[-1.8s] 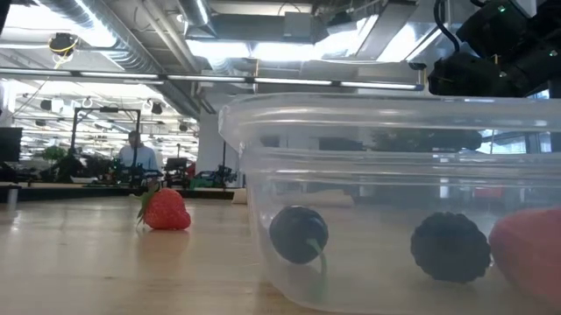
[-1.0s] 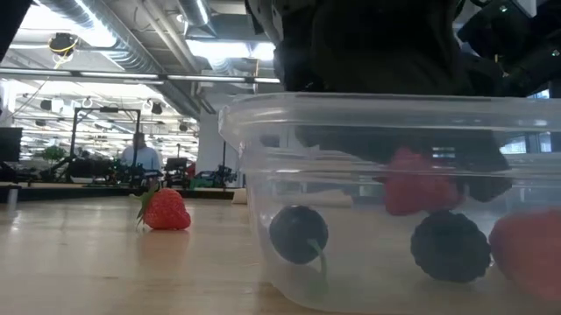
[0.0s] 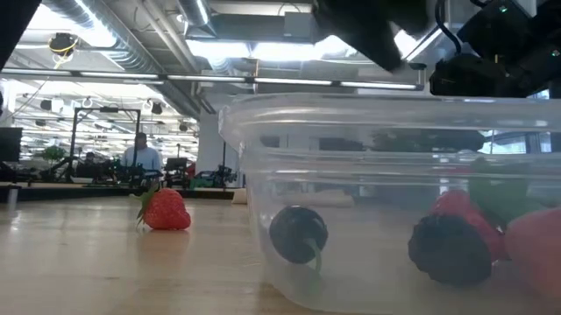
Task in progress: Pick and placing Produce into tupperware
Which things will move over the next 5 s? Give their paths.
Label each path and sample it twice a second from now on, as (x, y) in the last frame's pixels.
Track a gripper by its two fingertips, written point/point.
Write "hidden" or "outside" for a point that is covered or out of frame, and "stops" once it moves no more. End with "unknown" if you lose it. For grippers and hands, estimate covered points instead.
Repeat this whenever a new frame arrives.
clear plastic container: (408, 201) (408, 201) (408, 201) (408, 201) (408, 201) (408, 201) (408, 201) (408, 201) (408, 201) (408, 201) (379, 199)
red strawberry: (473, 219) (472, 219) (472, 219) (472, 219) (472, 219) (472, 219) (472, 219) (472, 219) (472, 219) (475, 219) (444, 217)
red strawberry: (164, 209) (164, 209) (164, 209) (164, 209) (164, 208) (173, 199) hidden (394, 68) (394, 177) (374, 211) (353, 223)
dark cherry with stem: (298, 234) (298, 234) (298, 234) (298, 234) (298, 234) (298, 234) (298, 234) (298, 234) (298, 234) (298, 234) (276, 232)
blackberry: (450, 249) (450, 249) (450, 249) (450, 249) (450, 249) (450, 249) (450, 249) (450, 249) (450, 249) (450, 249) (426, 248)
pink peach: (549, 255) (549, 255) (549, 255) (549, 255) (549, 255) (549, 255) (549, 255) (549, 255) (549, 255) (549, 255) (508, 248)
robot's left gripper: (400, 69)/(425, 35) (255, 84)/(247, 67) (199, 180)/(180, 182) (171, 221)/(148, 230) (170, 228)/(154, 233) (192, 187)/(179, 186) outside (397, 95)/(416, 64) (386, 177)/(412, 157) (386, 176)/(424, 142) (257, 156)/(252, 49)

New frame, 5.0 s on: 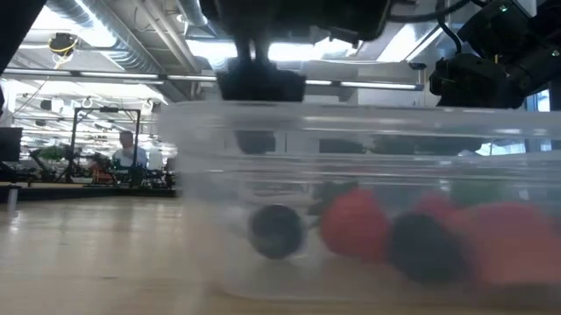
clear plastic container: (379, 199) (359, 199) stops
red strawberry: (444, 217) (410, 214) stops
red strawberry: (353, 223) (320, 221) stops
dark cherry with stem: (276, 232) (223, 229) stops
dark cherry with stem: hidden hidden hidden hidden hidden hidden hidden hidden hidden (251, 9) (268, 45)
blackberry: (426, 248) (387, 244) stops
pink peach: (508, 248) (463, 244) stops
robot's left gripper: (257, 156)/(252, 49) (235, 47)/outside outside (89, 2)/outside outside outside outside outside outside (194, 74)/(187, 55) (289, 67)/(292, 52)

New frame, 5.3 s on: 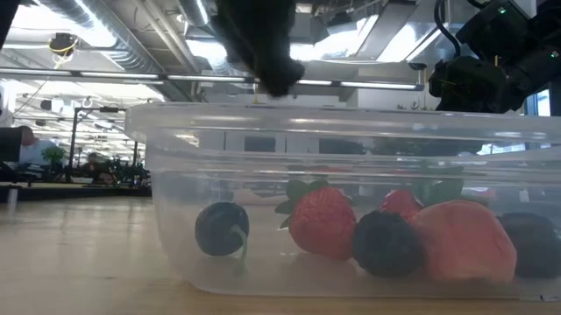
red strawberry: (320, 221) (332, 220) stops
dark cherry with stem: (281, 72) (269, 218) (260, 222) stops
robot's left gripper: (288, 90)/(290, 75) (284, 149)/(288, 135) (326, 52)/(331, 12) outside outside outside outside outside outside outside outside
robot's right gripper: (414, 143)/(415, 160) (420, 156)/(422, 172) (417, 152)/(419, 169) (417, 152)/(419, 169) (409, 141)/(413, 162) (397, 127)/(405, 151) (392, 122)/(402, 147) stops

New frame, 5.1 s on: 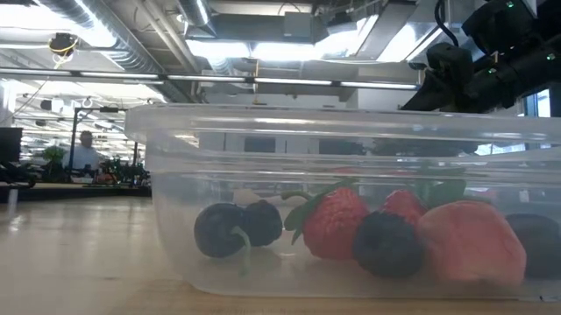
red strawberry: hidden hidden hidden hidden (114, 215) (167, 216) (182, 216) stops
robot's left gripper: outside outside outside outside outside outside (59, 166)/(25, 162) (188, 157)/(182, 150) (260, 112)/(252, 98) (231, 141)/(212, 135) (209, 193)/(183, 195)

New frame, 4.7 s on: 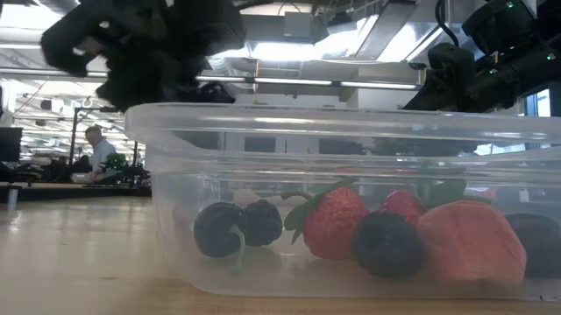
red strawberry: (182, 216) (182, 216) (182, 216) (201, 166) (230, 94) hidden (280, 51) (280, 154) (314, 212) (323, 220) (323, 220)
robot's left gripper: (220, 163)/(195, 160) (196, 219)/(166, 224) (190, 224)/(169, 228) (190, 218)/(174, 221) (266, 32)/(261, 19) outside (304, 41)/(286, 20) (296, 140)/(274, 133) (300, 132)/(272, 124) (226, 7)/outside outside
robot's right gripper: (393, 123)/(401, 146) (393, 122)/(401, 146) (393, 122)/(401, 146) (393, 122)/(401, 146) (393, 122)/(401, 146) (393, 121)/(401, 146) (393, 121)/(402, 146) (393, 121)/(402, 147) (396, 128)/(406, 153) stops

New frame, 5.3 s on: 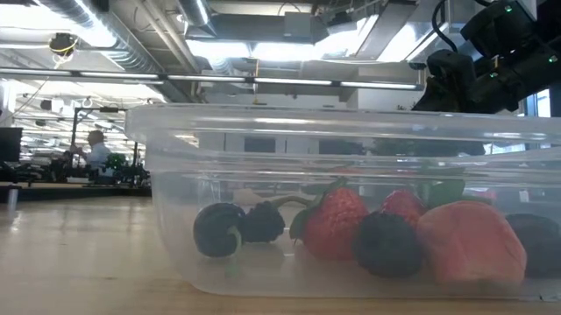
robot's left gripper: (110, 11)/outside outside outside outside outside outside outside outside outside outside outside

